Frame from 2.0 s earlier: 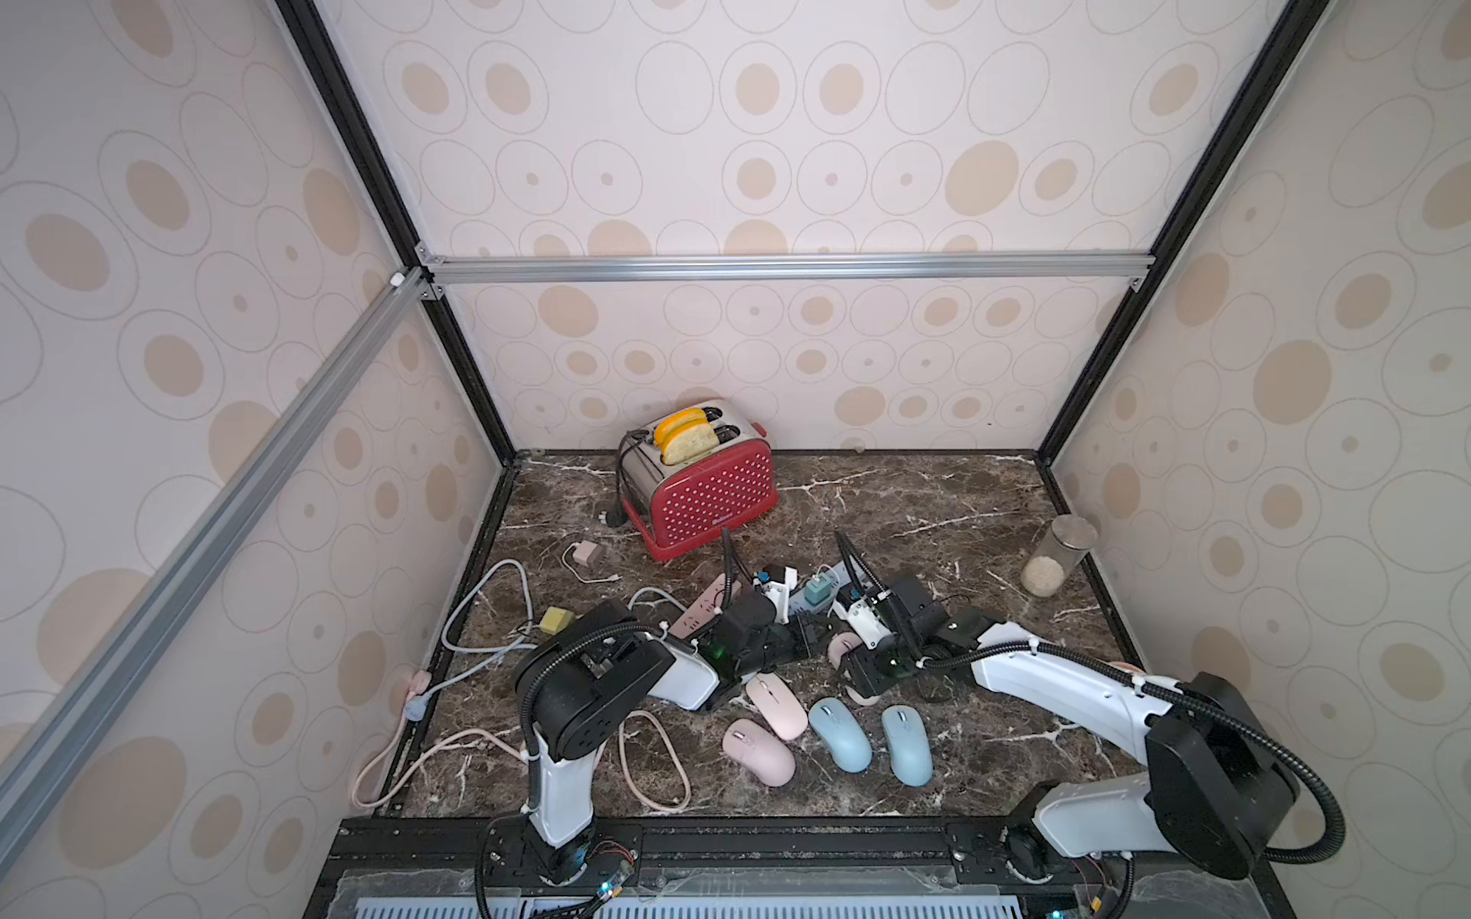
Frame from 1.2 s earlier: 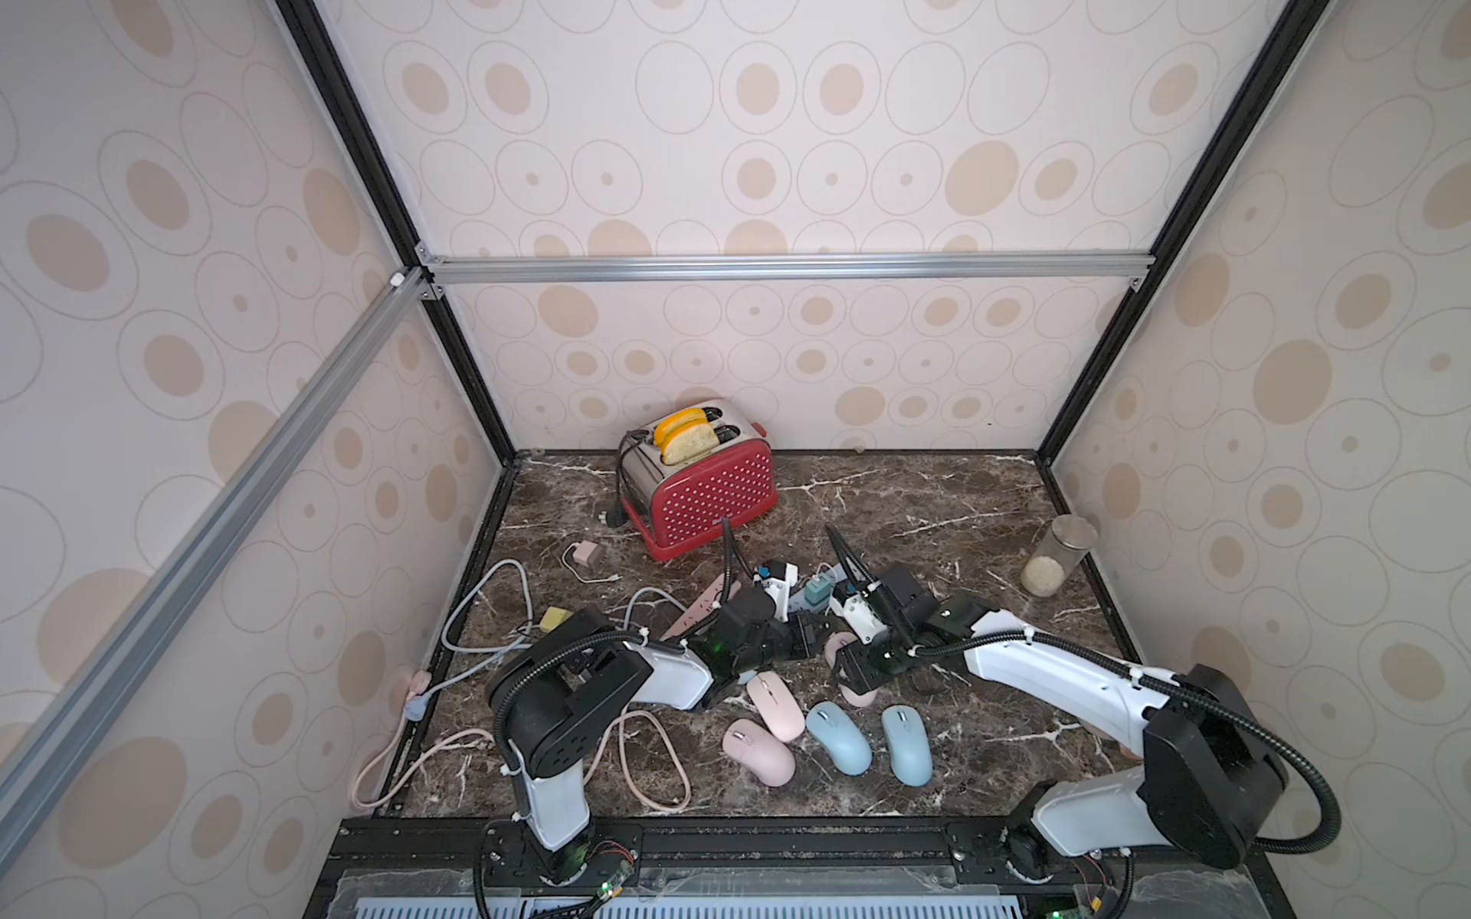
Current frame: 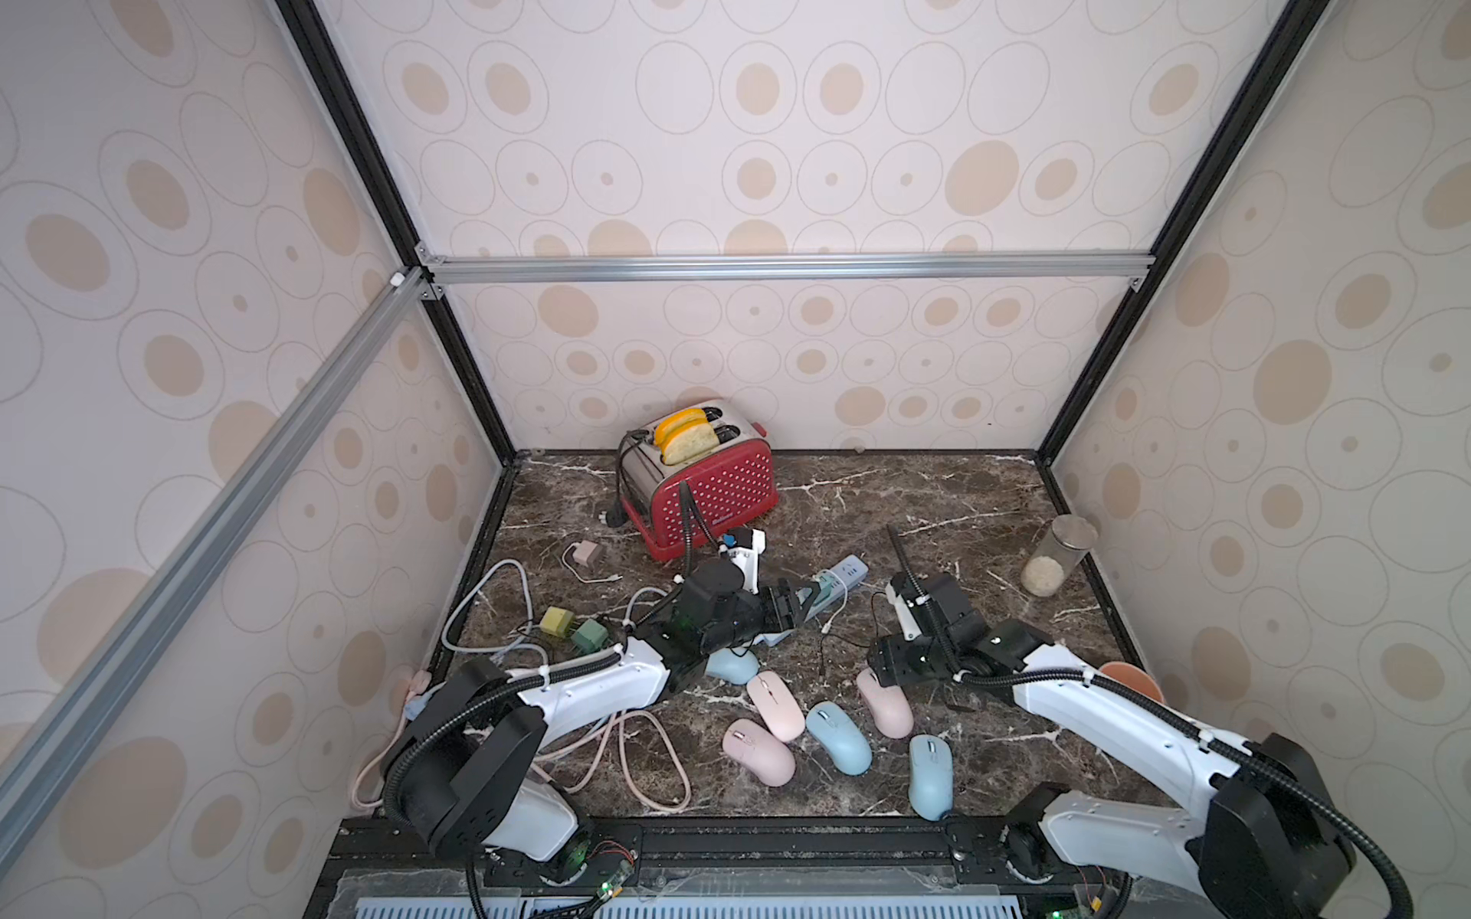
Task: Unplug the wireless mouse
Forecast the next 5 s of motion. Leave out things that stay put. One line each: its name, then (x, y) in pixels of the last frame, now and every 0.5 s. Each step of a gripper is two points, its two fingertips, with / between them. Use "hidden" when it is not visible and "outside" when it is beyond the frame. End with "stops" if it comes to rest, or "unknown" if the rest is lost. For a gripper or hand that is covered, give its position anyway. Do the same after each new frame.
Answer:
left gripper: (811, 611)/(809, 586) (793, 655)/(798, 632) (787, 652)/(801, 628) (784, 646)/(804, 625) (774, 648)/(797, 630) stops
right gripper: (873, 678)/(880, 652) (848, 604)/(846, 579) (848, 605)/(846, 580) (855, 607)/(853, 581) (846, 607)/(843, 581) (825, 605)/(818, 580) (814, 599)/(808, 576) stops

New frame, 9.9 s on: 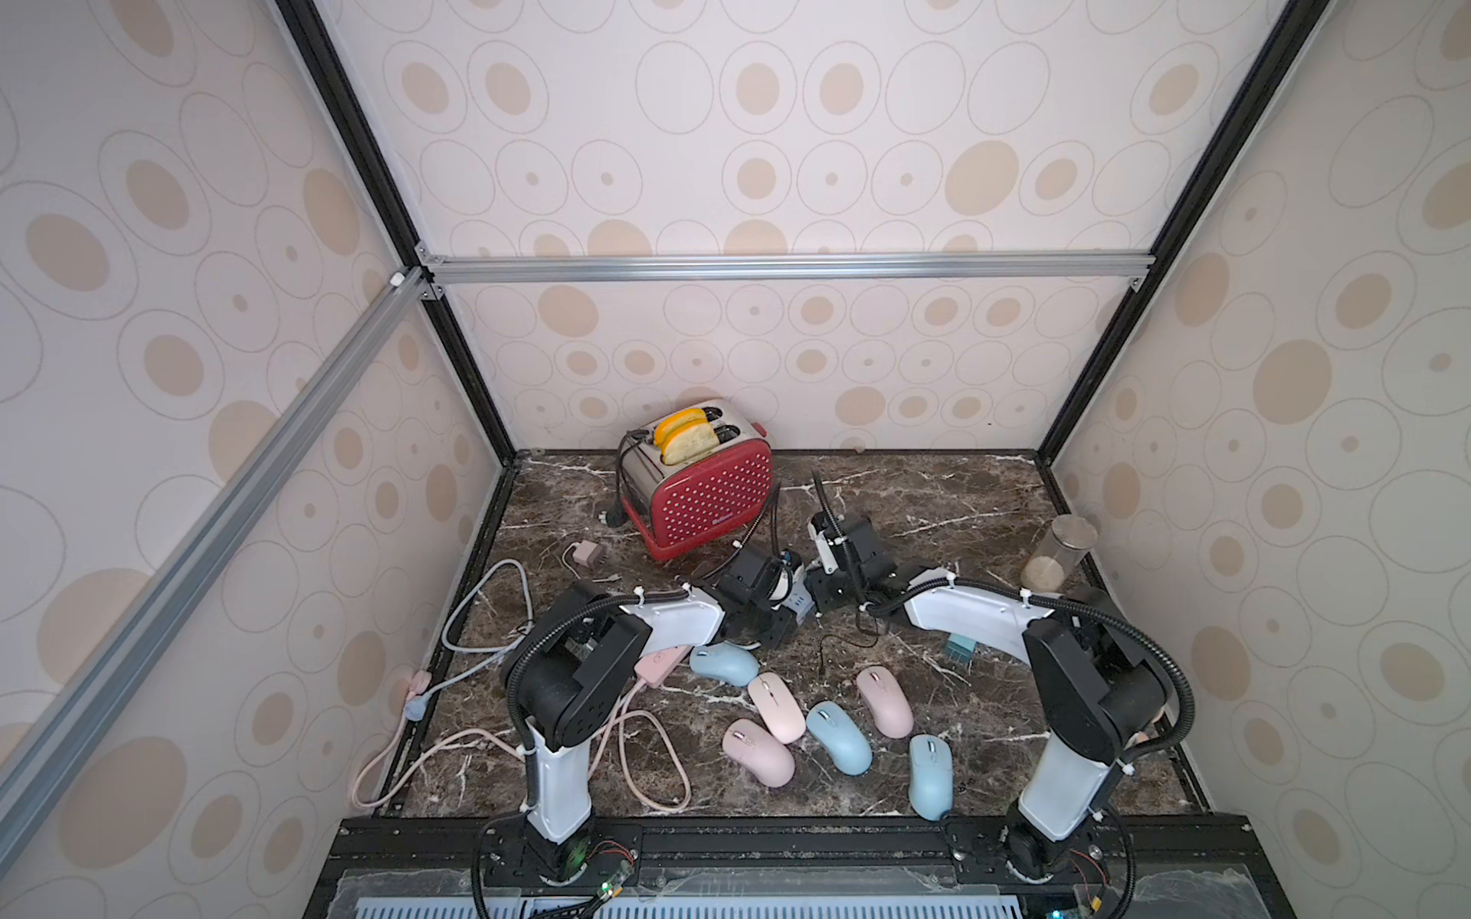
teal USB charger: (809, 577) (803, 569) (798, 563) (798, 563) (798, 563) hidden hidden (833, 573) (845, 625) stops
left gripper: (765, 641)/(793, 623) (765, 637)/(792, 619) (765, 634)/(791, 615) (767, 630)/(792, 612) (779, 618)/(800, 596) (798, 591)/(811, 563) (800, 593)/(811, 565) (825, 593)/(837, 573) (824, 628)/(833, 604) (729, 578)/(730, 553) (650, 571)/(661, 553)
right gripper: (818, 597)/(807, 574) (825, 600)/(818, 576) (829, 602)/(827, 577) (830, 601)/(828, 575) (844, 596)/(843, 571) (854, 600)/(851, 574) (857, 600)/(855, 574) (891, 597)/(889, 572) (897, 598)/(895, 573) (903, 599)/(902, 574) (912, 598)/(910, 574)

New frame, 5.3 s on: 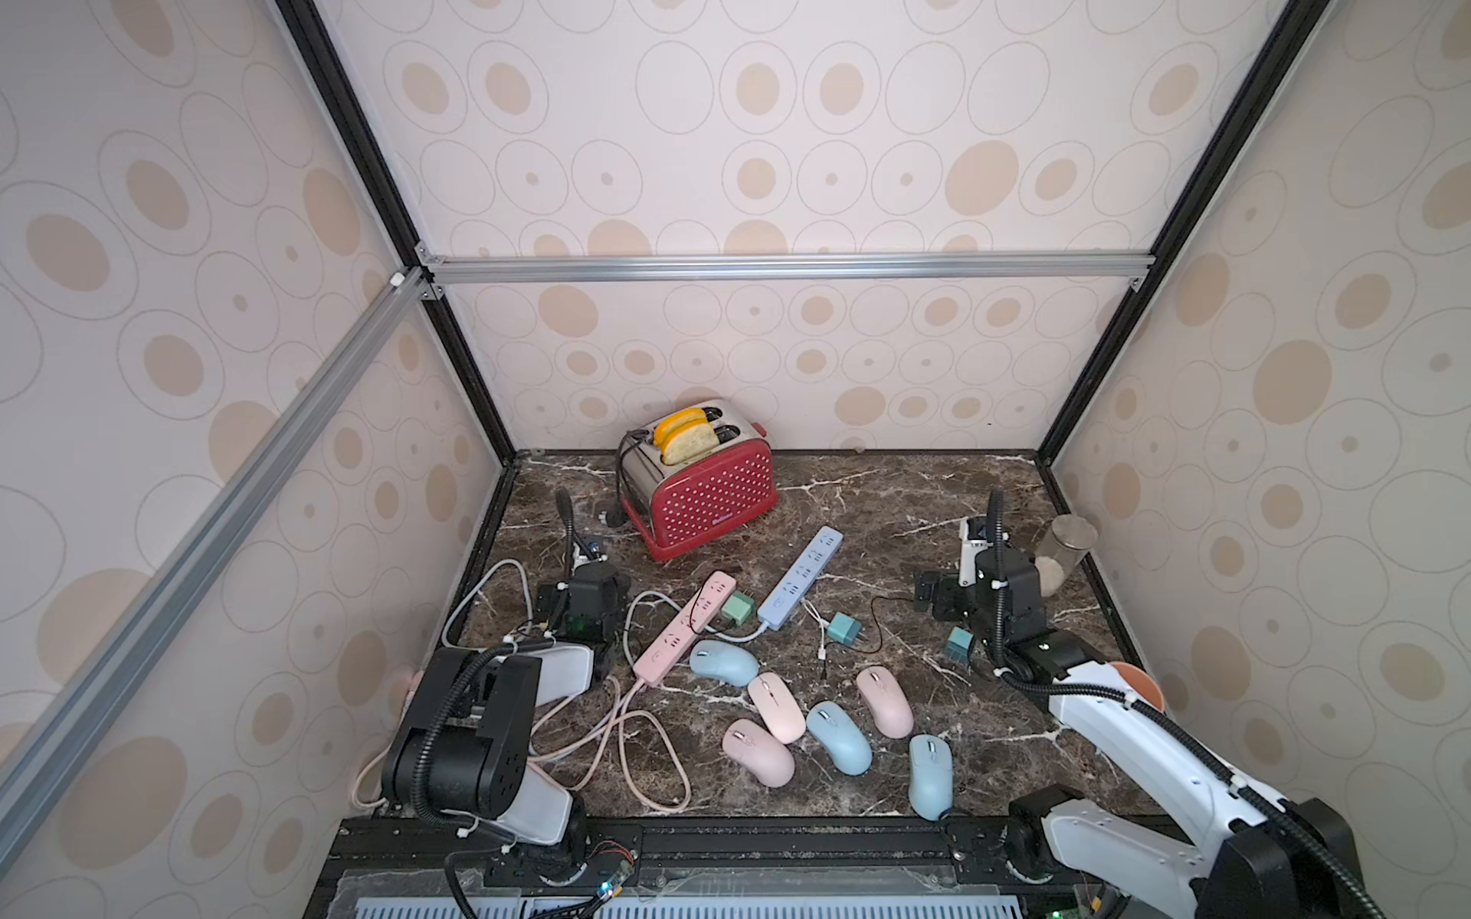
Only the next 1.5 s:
left gripper: (600, 584)/(623, 577) (581, 586)/(612, 580) (562, 588)/(601, 583) (543, 590)/(591, 586)
right gripper: (917, 600)/(917, 577) (932, 603)/(935, 581) (946, 606)/(952, 586) (961, 609)/(970, 590)

